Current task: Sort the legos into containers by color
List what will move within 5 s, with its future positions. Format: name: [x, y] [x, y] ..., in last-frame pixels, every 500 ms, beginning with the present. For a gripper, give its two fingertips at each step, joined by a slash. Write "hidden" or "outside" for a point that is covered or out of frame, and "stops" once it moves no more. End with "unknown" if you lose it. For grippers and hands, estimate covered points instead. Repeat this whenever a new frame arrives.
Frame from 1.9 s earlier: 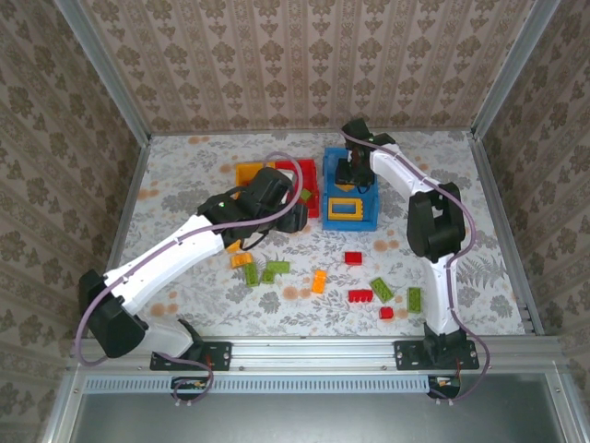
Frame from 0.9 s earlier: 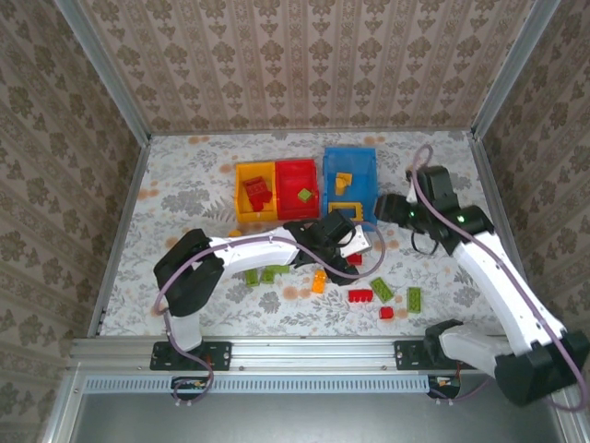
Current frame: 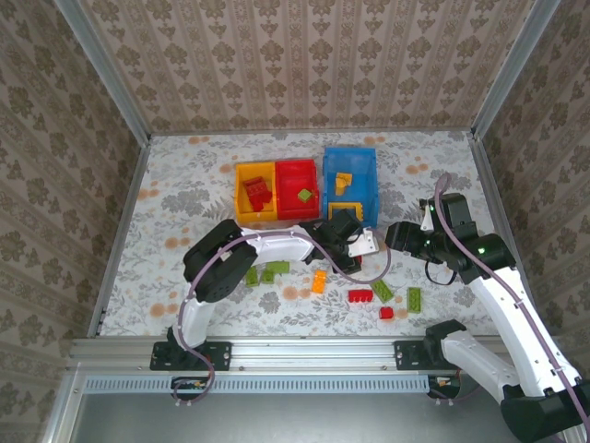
red rectangular lego brick: [353, 258] [345, 255] hidden [259, 201] [260, 202] [260, 200] [260, 200] [260, 200] hidden hidden hidden
rounded orange lego piece: hidden hidden [233, 241] [233, 241] [233, 241] [233, 241] [233, 241] [235, 244] [257, 242] [319, 208] [353, 191]
robot's left gripper: [353, 252]/[356, 266] [342, 250]/[346, 259] [259, 196]/[269, 199] [252, 194]/[260, 194] [244, 193]/[263, 190] [192, 225]/[215, 216] [168, 258]/[192, 249] [169, 264]/[194, 257] [185, 258]/[208, 253] [264, 227]/[286, 232] [321, 201]/[342, 212]
robot's right gripper: [390, 236]/[412, 243] [388, 237]/[409, 243] [319, 232]/[338, 226] [300, 224]/[318, 217] [292, 235]/[311, 227] [240, 255]/[266, 248] [226, 243]/[256, 244] [229, 238]/[246, 240] [253, 238]/[264, 238] [330, 186]/[342, 188] [350, 180]/[363, 181]

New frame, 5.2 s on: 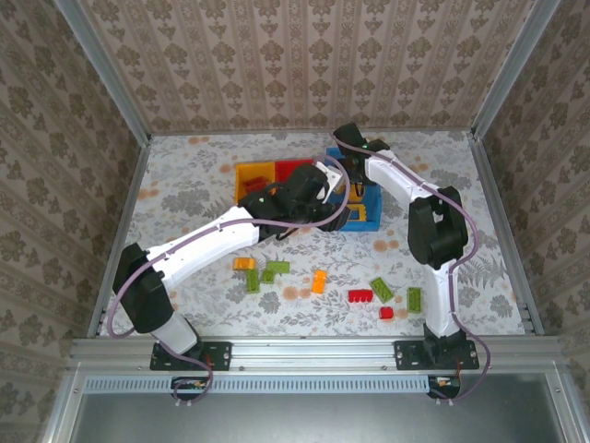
long red lego brick: [360, 295] [360, 295] [360, 295] [360, 295] hidden hidden hidden hidden [259, 195] stops
robot's left gripper: [322, 200]/[343, 212] [307, 223]/[327, 235] [344, 269]/[351, 294] [363, 276]/[366, 298] [365, 288]/[367, 299] [363, 286]/[364, 293] [343, 244]/[346, 249] [264, 187]/[269, 188] [255, 181]/[263, 181] [248, 178]/[268, 177] [289, 226]/[311, 236]
robot's right gripper: [344, 176]/[366, 178] [356, 165]/[381, 169] [378, 240]/[405, 246] [394, 253]/[421, 263] [395, 256]/[422, 266] [392, 254]/[418, 263] [375, 240]/[398, 246] [313, 231]/[334, 229] [306, 222]/[327, 220] [349, 245]/[375, 245] [367, 280]/[394, 280]

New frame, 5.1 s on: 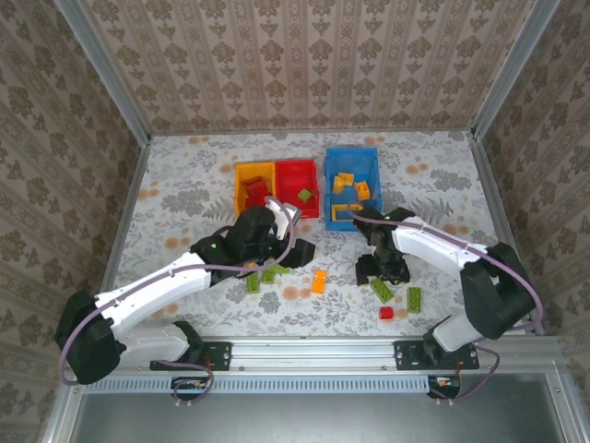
green lego brick: [382, 289] [353, 258] [325, 227] [296, 197] [295, 197] [294, 197] [294, 197] [294, 197] hidden hidden hidden
yellow-orange lego brick: [243, 264] [243, 264] [243, 264] [243, 264] [243, 264] [243, 264] [243, 264] [244, 264] [277, 234] [310, 203] hidden
robot's left gripper: [291, 235]/[312, 246] [291, 236]/[313, 247] [283, 218]/[308, 227] [261, 201]/[289, 208] [244, 212]/[273, 220] [210, 236]/[237, 231] [226, 268]/[241, 245] [240, 273]/[245, 257] [249, 238]/[254, 230] [338, 190]/[347, 188] [357, 183]/[366, 183]
robot's right gripper: [366, 284]/[393, 283] [367, 289]/[386, 287] [351, 257]/[360, 255] [291, 187]/[300, 187] [285, 187]/[303, 187] [293, 201]/[310, 197] [286, 253]/[303, 241] [286, 253]/[302, 240] [308, 228]/[327, 220] [367, 192]/[387, 200] [379, 193]/[397, 204]

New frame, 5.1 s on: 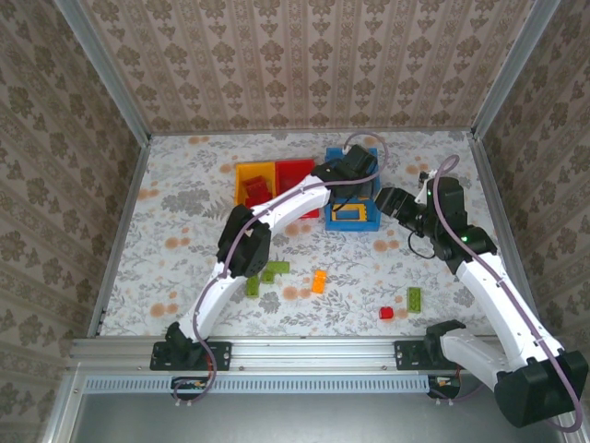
small red lego brick: [386, 313] [386, 313] [386, 313] [379, 304] [372, 295] hidden hidden [257, 187] hidden [254, 186] [254, 186]
robot's left gripper: [355, 185]/[366, 185] [346, 183]/[366, 184] [330, 199]/[353, 206] [310, 255]/[327, 271] [306, 256]/[323, 270] [256, 220]/[280, 225] [216, 212]/[239, 205] [220, 215]/[242, 208] [229, 219]/[250, 213] [234, 217]/[255, 211] [272, 233]/[294, 234]
robot's right gripper: [380, 196]/[399, 207] [381, 209]/[401, 221] [373, 270]/[396, 276] [375, 316]/[399, 319] [377, 315]/[390, 316] [320, 255]/[330, 254] [260, 197]/[270, 196] [248, 174]/[263, 173] [255, 182]/[273, 177] [298, 189]/[318, 180] [368, 236]/[394, 238]

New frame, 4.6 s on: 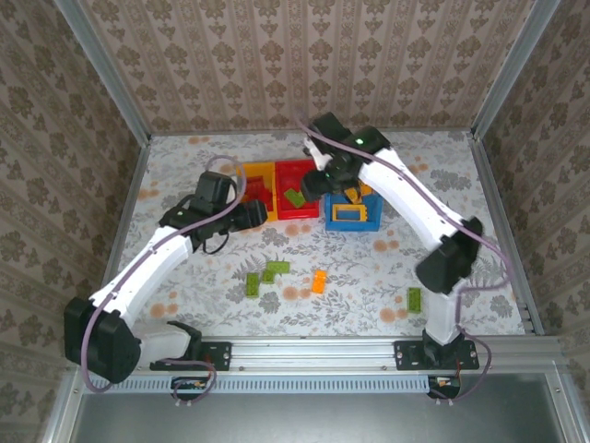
green lego brick: [414, 300] [414, 300] [414, 300] [403, 294] [361, 254] [310, 200] [299, 189] [298, 186] stops
robot's left gripper: [241, 218]/[262, 213] [276, 235]/[297, 237] [301, 249]/[321, 254] [303, 245]/[323, 250] [273, 221]/[295, 222] [256, 210]/[278, 207] [258, 213]/[280, 211] [260, 229]/[282, 229] [254, 260]/[277, 265] [254, 265]/[276, 270] [253, 264]/[275, 270]
robot's right gripper: [309, 195]/[331, 186] [385, 249]/[411, 255] [402, 288]/[426, 301] [398, 287]/[410, 293] [358, 247]/[368, 249] [298, 183]/[306, 183] [290, 178]/[307, 177] [305, 197]/[326, 194] [315, 266]/[341, 265] [313, 279]/[337, 281] [316, 279]/[325, 281]

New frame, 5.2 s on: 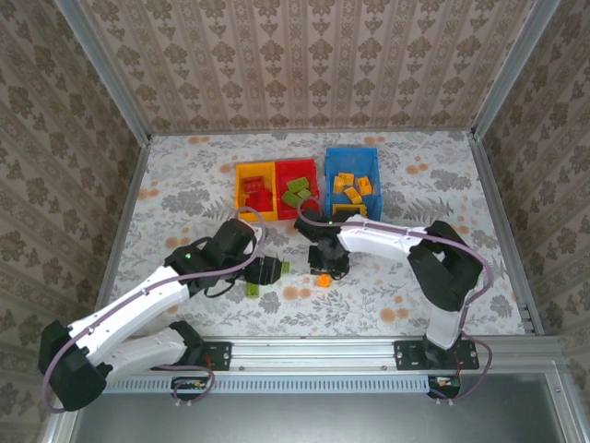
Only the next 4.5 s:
orange lego brick: [324, 276] [339, 225] [347, 195] stops
green lego brick: [252, 285] [252, 285] [252, 285] [252, 285] [252, 285] [252, 285] [252, 285] hidden [298, 192] [300, 191]
robot's left gripper: [255, 263]/[277, 268] [283, 229]/[305, 235] [289, 222]/[312, 227] [252, 259]/[277, 261] [234, 292]/[259, 291] [244, 291]/[260, 291] [244, 280]/[255, 280] [283, 212]/[293, 212] [288, 196]/[306, 196] [271, 198]/[293, 196]
robot's right gripper: [320, 272]/[329, 273] [347, 194]/[356, 195] [339, 190]/[359, 191] [321, 221]/[343, 215] [301, 268]/[318, 259] [294, 274]/[309, 266] [295, 262]/[310, 254] [321, 207]/[340, 206] [322, 206]/[341, 205] [299, 260]/[315, 245]

